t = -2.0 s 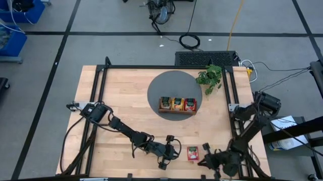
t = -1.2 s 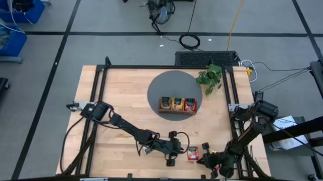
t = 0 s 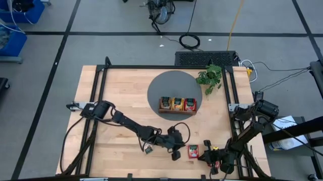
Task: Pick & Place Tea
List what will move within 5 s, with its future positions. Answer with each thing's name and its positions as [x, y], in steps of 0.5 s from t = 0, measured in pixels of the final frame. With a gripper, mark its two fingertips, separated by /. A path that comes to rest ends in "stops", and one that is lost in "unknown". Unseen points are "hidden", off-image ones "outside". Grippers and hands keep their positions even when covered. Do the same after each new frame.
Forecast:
red tea packet: [193, 151] [193, 151] [191, 152] [187, 152] [186, 152] [187, 152] [188, 154] [185, 147] [183, 148] [184, 146] [184, 143]
robot's left gripper: [186, 144]/[186, 146] [187, 146]/[188, 148] [185, 142]/[186, 149] [184, 146]/[185, 152] [182, 151]/[182, 156] [185, 152]/[185, 154] [186, 157]/[186, 157] [182, 146]/[182, 146] [180, 146]/[180, 147] [180, 146]/[180, 146] [181, 142]/[181, 142]
robot's right gripper: [198, 159]/[198, 159] [198, 159]/[198, 159] [195, 157]/[195, 157] [194, 156]/[194, 156] [193, 153]/[193, 153] [192, 152]/[192, 152] [190, 162]/[190, 162] [198, 147]/[198, 147] [194, 140]/[194, 140] [194, 144]/[194, 144] [192, 145]/[191, 141]

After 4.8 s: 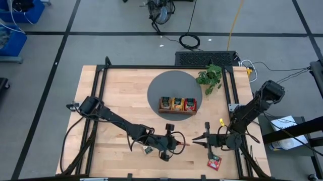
robot's left gripper: [181, 143]/[181, 143] [181, 139]/[181, 140] [182, 138]/[182, 138] [182, 139]/[182, 139] [179, 141]/[178, 142] [175, 141]/[175, 142] [176, 137]/[176, 139] [170, 125]/[169, 126] [160, 121]/[159, 122] [150, 127]/[150, 129] [150, 126]/[150, 127]
robot's right gripper: [192, 141]/[192, 140] [190, 146]/[189, 137] [186, 144]/[185, 136] [185, 141]/[185, 141] stops

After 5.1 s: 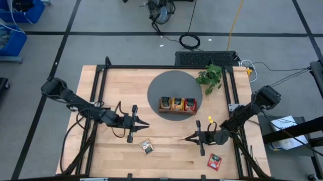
red tea packet: [184, 139] [188, 126] [192, 114] [191, 105] [192, 107] [192, 106] [192, 104] stops
robot's left gripper: [151, 125]/[150, 127] [152, 120]/[152, 122] [153, 116]/[153, 118] [153, 116]/[153, 118] [153, 116]/[153, 118] [154, 113]/[154, 115] [154, 113]/[154, 115] [154, 114]/[154, 115] [154, 115]/[154, 117] [151, 128]/[151, 130] [152, 141]/[152, 142]
robot's right gripper: [184, 140]/[184, 140] [186, 127]/[186, 127] [192, 113]/[192, 113] [192, 104]/[192, 104] [193, 106]/[193, 106] [193, 105]/[193, 105] [192, 104]/[193, 100] [191, 99]/[192, 94] [190, 104]/[190, 102] [193, 127]/[193, 127] [193, 136]/[193, 136]

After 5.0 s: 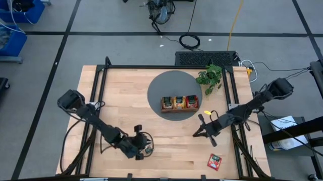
white and green tea packet: [147, 147] [147, 147] [149, 145] [147, 142] [146, 140] [146, 140] hidden hidden hidden hidden hidden
robot's left gripper: [152, 141]/[152, 142] [141, 151]/[141, 153] [147, 153]/[147, 154] [156, 145]/[156, 146] [139, 138]/[139, 140] [140, 138]/[141, 139] [149, 140]/[150, 141] [147, 147]/[148, 148] [141, 149]/[141, 150] [160, 143]/[161, 145] [143, 134]/[143, 135]
robot's right gripper: [193, 136]/[193, 136] [185, 145]/[185, 145] stops

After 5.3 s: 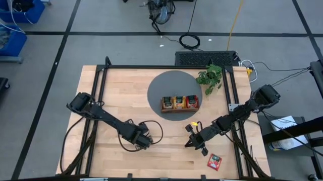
white and green tea packet: [143, 142] [150, 145] [156, 146] [157, 146] [158, 146] [162, 143] [163, 142] [163, 141] [164, 141] stops
robot's left gripper: [136, 132]/[137, 134] [144, 141]/[144, 143] [152, 147]/[153, 148] [148, 148]/[148, 150] [147, 145]/[148, 146] [155, 150]/[155, 151] [154, 149]/[154, 151] [153, 144]/[153, 146] [155, 140]/[155, 141] [159, 143]/[159, 144] [161, 144]/[161, 146]
robot's right gripper: [184, 147]/[184, 146] [184, 147]/[184, 146] [184, 147]/[184, 147] [184, 147]/[184, 147] [184, 147]/[184, 147] [184, 147]/[184, 147] [184, 147]/[184, 147] [184, 147]/[183, 147] [183, 147]/[183, 147] [180, 144]/[180, 144] [174, 137]/[174, 137]

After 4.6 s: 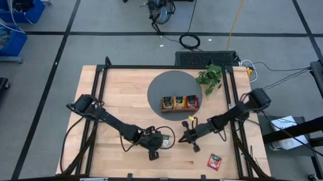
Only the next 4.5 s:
white and green tea packet: [165, 141] [167, 141] [169, 140] [171, 138] [172, 136] [174, 136] [177, 135] [182, 134] stops
robot's left gripper: [161, 144]/[161, 145] [161, 145]/[161, 146] [162, 144]/[162, 145] [163, 141]/[164, 142] [166, 140]/[166, 142] [168, 142]/[168, 143] [168, 142]/[168, 144] [167, 136]/[167, 138] [171, 129]/[171, 135] [175, 129]/[175, 141]
robot's right gripper: [178, 142]/[178, 142] [174, 137]/[174, 137] [174, 138]/[173, 134] [174, 138]/[174, 133] [174, 137]/[173, 133] [173, 133]/[173, 133] [178, 135]/[178, 135] [184, 134]/[184, 134] stops

